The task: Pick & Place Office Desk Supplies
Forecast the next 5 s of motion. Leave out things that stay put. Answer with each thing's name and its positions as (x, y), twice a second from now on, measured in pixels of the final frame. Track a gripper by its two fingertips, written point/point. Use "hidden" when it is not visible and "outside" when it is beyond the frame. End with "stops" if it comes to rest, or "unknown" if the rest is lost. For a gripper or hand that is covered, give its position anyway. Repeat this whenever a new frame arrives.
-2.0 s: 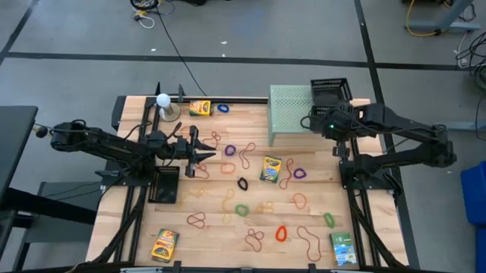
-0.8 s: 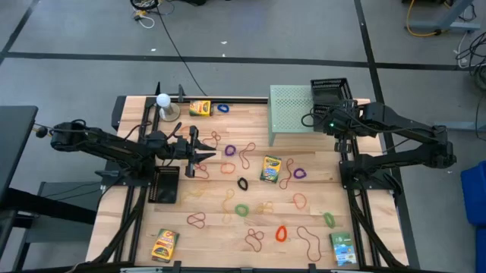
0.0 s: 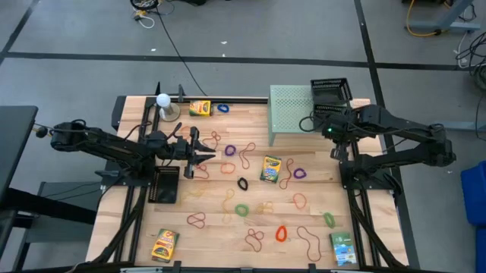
black plastic basket: (164, 184) (164, 184) (164, 184) (164, 184) (164, 184) (166, 183) (177, 178) (215, 163) (243, 159) (245, 159) (247, 158)
robot's left gripper: (216, 151)/(215, 155) (216, 152)/(215, 155) (216, 152)/(215, 156) (220, 159)/(220, 161) (205, 172)/(205, 175) (176, 178)/(183, 184) (179, 186)/(181, 188) (215, 173)/(215, 174) (234, 167)/(233, 168) (235, 168)/(234, 168) (235, 161)/(233, 164)
robot's right gripper: (336, 138)/(336, 138) (339, 130)/(339, 130) (336, 131)/(336, 130) (299, 134)/(299, 134) (285, 162)/(285, 162) (281, 167)/(281, 167) (281, 167)/(281, 167) (280, 168)/(280, 168) (266, 177)/(267, 171) (259, 177)/(258, 171) (259, 173)/(259, 172)

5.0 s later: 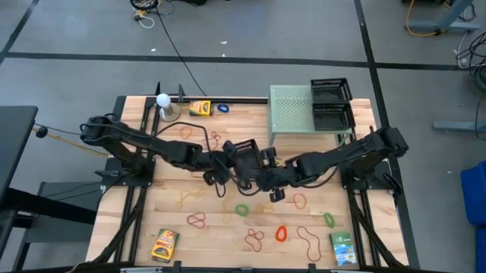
black plastic basket: (247, 158) (253, 146) (267, 129) (282, 111) (291, 101) stops
robot's left gripper: (235, 161)/(233, 164) (215, 143)/(215, 152) (213, 152)/(214, 158) stops
robot's right gripper: (259, 173)/(259, 172) (264, 156)/(264, 156) (289, 123)/(289, 122) (298, 115)/(298, 115) (297, 116)/(297, 111) (294, 110)/(296, 106) (289, 111)/(289, 111) (302, 110)/(302, 110) (307, 107)/(307, 107) (308, 106)/(308, 106) (291, 113)/(291, 112)

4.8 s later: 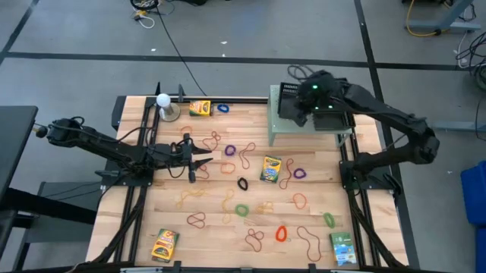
robot's right gripper: (294, 106)/(294, 105) (298, 113)/(298, 113) (289, 108)/(289, 108) (287, 118)/(287, 118) (306, 109)/(306, 109) (320, 114)/(320, 114) (316, 116)/(316, 116) (314, 117)/(314, 116) (313, 107)/(313, 107) (316, 93)/(316, 93) (309, 94)/(310, 94)

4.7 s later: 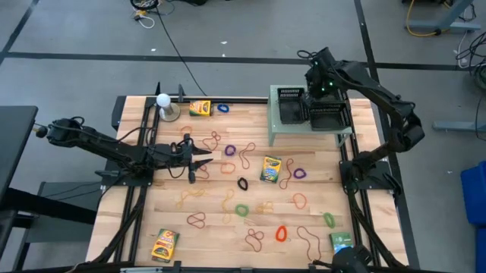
robot's left gripper: (212, 153)/(213, 159) (212, 151)/(213, 158) (215, 158)/(215, 158) (221, 162)/(221, 162) (223, 162)/(223, 162) (223, 163)/(223, 163) (222, 166)/(222, 166) (222, 164)/(222, 165) (222, 164)/(222, 165) (222, 164)/(222, 165) (221, 159)/(222, 160)
robot's right gripper: (311, 95)/(311, 94) (312, 91)/(312, 91) (304, 117)/(305, 116) (288, 158)/(288, 158) (286, 198)/(289, 193) (294, 204)/(297, 200) (292, 189)/(292, 189) (313, 104)/(313, 104) (320, 84)/(320, 84) (319, 87)/(324, 84) (297, 113)/(297, 112)

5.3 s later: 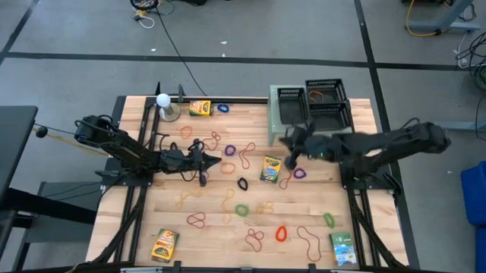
red hair tie: (281, 234) (281, 234) (281, 234) (281, 234) (280, 219) (287, 168) hidden hidden hidden (321, 109) hidden
robot's right gripper: (278, 139)/(279, 139) (273, 171)/(273, 170) (274, 214)/(275, 210) (282, 232)/(281, 225) (281, 222)/(281, 221) (293, 163)/(293, 163) (330, 104)/(330, 104) (332, 112)/(333, 112) (330, 110)/(336, 107) (332, 106)/(333, 106) (330, 118)/(333, 116)

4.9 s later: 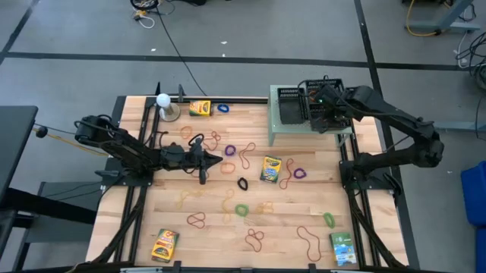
robot's left gripper: (223, 159)/(223, 159) (223, 159)/(223, 160) (223, 160)/(223, 160) (223, 161)/(223, 162) (223, 166)/(223, 166) (224, 175)/(224, 176) (226, 156)/(226, 156) (206, 111)/(209, 115) (206, 103)/(211, 108) (205, 105)/(207, 107) (212, 110)/(212, 110)
robot's right gripper: (331, 118)/(332, 117) (325, 117)/(334, 113) (322, 112)/(333, 110) (326, 113)/(339, 111) (311, 119)/(317, 114) (275, 155)/(276, 154) (275, 159)/(275, 159) stops

